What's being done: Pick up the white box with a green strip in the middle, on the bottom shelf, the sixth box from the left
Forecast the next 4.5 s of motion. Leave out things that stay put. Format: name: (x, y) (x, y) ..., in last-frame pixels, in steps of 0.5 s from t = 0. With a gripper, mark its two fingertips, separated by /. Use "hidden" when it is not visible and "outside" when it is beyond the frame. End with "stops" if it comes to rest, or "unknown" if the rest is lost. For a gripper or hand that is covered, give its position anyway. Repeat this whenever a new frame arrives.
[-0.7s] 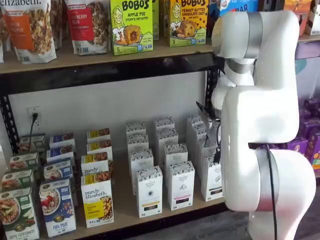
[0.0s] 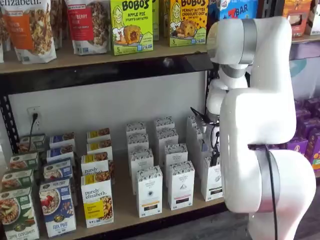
black two-finger gripper: (213, 166)/(209, 155) (213, 167)/(209, 156) (214, 169)/(210, 158) (216, 172)/(211, 161) (217, 174)/(211, 163) (216, 175)/(212, 165) (216, 175)/(212, 167) stops

